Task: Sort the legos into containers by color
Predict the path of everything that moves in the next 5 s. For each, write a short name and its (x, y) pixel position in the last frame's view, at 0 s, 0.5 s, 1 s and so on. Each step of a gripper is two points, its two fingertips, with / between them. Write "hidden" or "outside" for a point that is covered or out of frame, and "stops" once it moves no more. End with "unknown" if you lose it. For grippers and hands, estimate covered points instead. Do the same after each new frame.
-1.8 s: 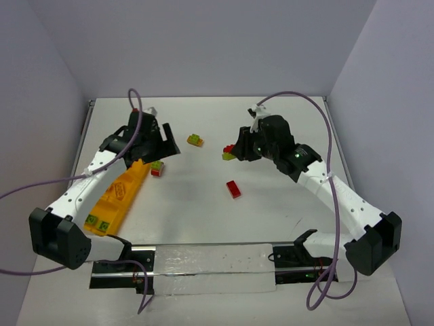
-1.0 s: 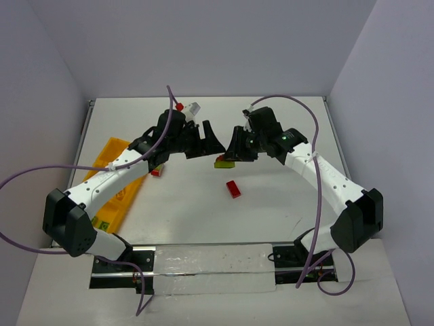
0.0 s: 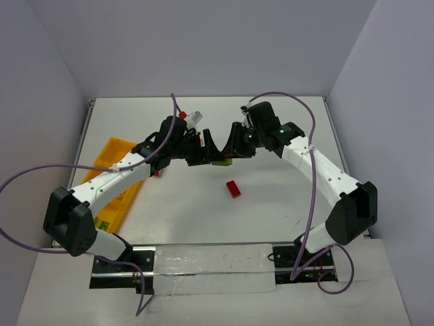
red sloped brick: (224, 156) (225, 154) (234, 144) (235, 142) (236, 144) (235, 143) (231, 141) (209, 142) (166, 145) (141, 149) (135, 160)
long green brick: (222, 162) (221, 162) (214, 168) hidden hidden hidden (95, 212) (90, 210) stops
robot's left gripper: (211, 161)/(224, 158) (214, 162)/(222, 160) (211, 165)/(217, 164) (181, 172)/(188, 170) (114, 198)/(117, 190) (90, 207)/(92, 199) (83, 216)/(89, 192) (84, 192)/(97, 169) (82, 162)/(97, 140) (88, 162)/(101, 139) (88, 164)/(101, 142)
robot's right gripper: (222, 154)/(229, 156) (221, 154)/(229, 155) (230, 146)/(236, 149) (237, 139)/(243, 143) (238, 141)/(244, 145) (237, 141)/(243, 144) (236, 139)/(243, 142) (209, 141)/(216, 141) (159, 153)/(165, 149) (141, 146)/(146, 142) (134, 153)/(142, 149)

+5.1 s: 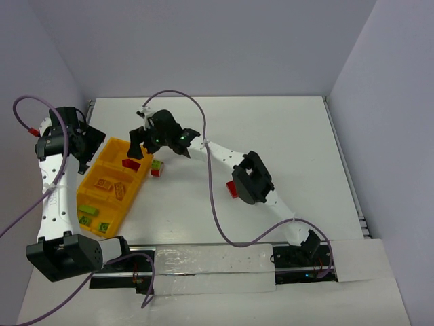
small green brick: (157, 165) (157, 165) (157, 165) (157, 165) (157, 165) (157, 165) (157, 165) (169, 157) (183, 146) (184, 145) (185, 143)
red brick with flower print: (157, 170) (157, 170) (157, 170) (157, 170) (157, 170) (157, 170) (158, 171) (172, 161) (189, 149) (193, 147) (194, 145)
robot's left gripper: (88, 165)/(101, 142) (91, 163)/(105, 141) (135, 160)/(156, 152) (144, 163)/(162, 161) (148, 164)/(164, 163) (152, 163)/(163, 163) (154, 164)/(162, 164) (158, 163)/(164, 163) (183, 144)/(188, 142) (183, 143)/(186, 141) (185, 140)/(188, 138)
robot's right gripper: (127, 156)/(142, 147) (139, 150)/(157, 140) (212, 157)/(231, 154) (222, 171)/(242, 169) (222, 170)/(242, 168) (221, 169)/(241, 167) (221, 168)/(241, 166) (220, 165)/(240, 163) (209, 161)/(226, 153) (212, 149)/(222, 147) (204, 146)/(208, 148)

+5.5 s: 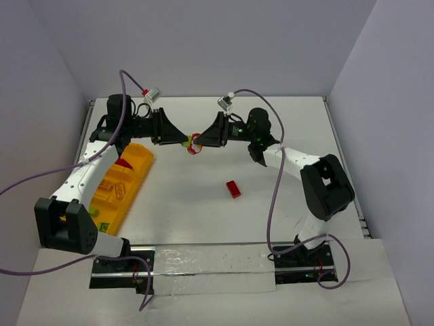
small green brick: (186, 141) (174, 142) (122, 163) hidden hidden (96, 218) stops
red brick with flower print: (195, 143) (202, 149) (226, 135) (232, 143) (232, 143) (228, 144) (207, 144) (187, 144) (171, 144) (167, 142) (148, 139)
robot's left gripper: (186, 139)/(188, 138) (177, 139)/(179, 137) (117, 165)/(122, 159) (80, 205)/(83, 197) (77, 211)/(80, 199) (77, 210)/(87, 186) (107, 155)/(125, 140) (152, 152)/(160, 146) (163, 151)/(168, 148) (171, 149)/(172, 148) (146, 146)/(151, 143)
robot's right gripper: (193, 141)/(194, 143) (202, 146)/(203, 148) (224, 133)/(231, 135) (230, 142)/(237, 143) (230, 142)/(237, 143) (227, 143)/(235, 144) (182, 148)/(189, 146) (174, 146)/(177, 146) (171, 141)/(173, 142) (170, 140)/(172, 141) (223, 114)/(235, 119)

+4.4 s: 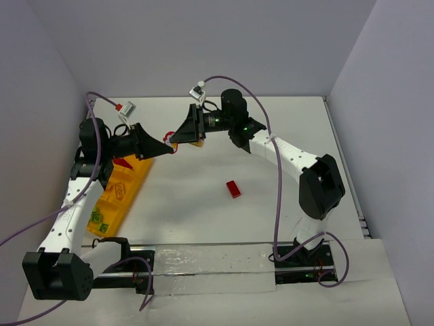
red brick with flower print: (171, 143) (152, 140) (119, 147) (115, 156) hidden (117, 158) (117, 158) (117, 158) (117, 158) (117, 158) hidden
red rectangular brick: (233, 189) (233, 189) (233, 189) (233, 189) (233, 189) (233, 189) (233, 189) (230, 191) (151, 162) (128, 156) (133, 157)
robot's left gripper: (171, 149)/(172, 148) (158, 150)/(162, 148) (112, 148)/(117, 143) (109, 160)/(125, 146) (179, 149)/(200, 145) (210, 180)/(232, 177) (221, 188)/(242, 184) (226, 190)/(232, 189) (138, 152)/(144, 148) (121, 156)/(126, 152) (123, 152)/(142, 140)
robot's right gripper: (170, 140)/(172, 141) (205, 117)/(215, 122) (239, 158)/(257, 159) (244, 163)/(262, 163) (253, 155)/(272, 159) (271, 143)/(290, 150) (270, 152)/(289, 158) (272, 154)/(291, 160) (268, 153)/(286, 159) stops

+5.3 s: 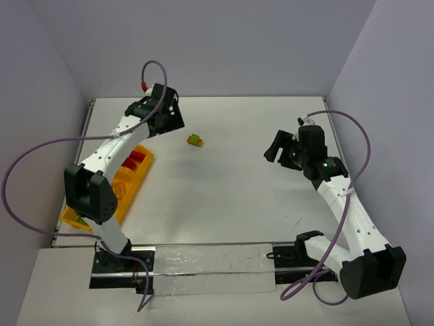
small green brick: (194, 139) (194, 139) (194, 139) (195, 139) (199, 139) (213, 131) (225, 124) (225, 121) (222, 121) (187, 134) (131, 160)
yellow rounded brick: (195, 142) (195, 142) (195, 142) (196, 142) (199, 141) (216, 132) (230, 124) (231, 121) (229, 122) (232, 130) (239, 142)
robot's left gripper: (156, 133)/(177, 126) (180, 135)/(193, 122) (186, 141)/(197, 129) (189, 143)/(196, 135) (197, 140)/(200, 136) (217, 116)/(221, 114) (225, 120)/(226, 119) (226, 117)/(227, 117) (224, 119)/(224, 119) (203, 120)/(206, 119) (122, 164)/(127, 159)
robot's right gripper: (265, 154)/(284, 159) (265, 155)/(283, 160) (264, 156)/(282, 161) (264, 156)/(282, 162) (262, 157)/(280, 162) (238, 147)/(248, 150) (233, 122)/(235, 126) (232, 118)/(231, 121) (231, 122)/(229, 124) (234, 124)/(238, 125) (238, 140)/(244, 142)

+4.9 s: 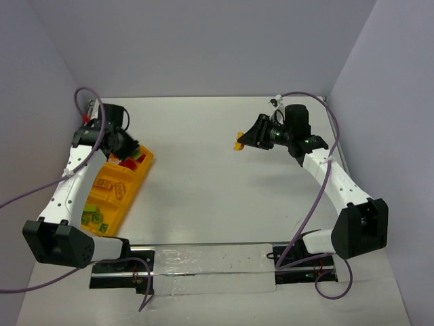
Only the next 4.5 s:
small green brick: (136, 153) (97, 204) (95, 210) (98, 213) (107, 213) (111, 213) (111, 213) hidden hidden hidden
yellow rounded brick: (239, 141) (234, 146) (227, 150) (217, 156) (202, 167) (190, 179) (178, 190) (178, 190) (178, 191) (174, 187)
robot's left gripper: (133, 154)/(138, 149) (93, 202)/(95, 196) (89, 216)/(90, 210) (83, 222)/(88, 199) (75, 180)/(89, 158) (101, 172)/(120, 155) (156, 173)/(176, 166) (168, 188)/(187, 188) (174, 188)/(183, 188) (172, 188)/(179, 188)
robot's right gripper: (238, 140)/(244, 142) (236, 146)/(242, 147) (224, 149)/(230, 149) (213, 154)/(220, 154) (205, 167)/(212, 166) (184, 175)/(199, 173) (221, 155)/(237, 156) (238, 162)/(255, 165) stops

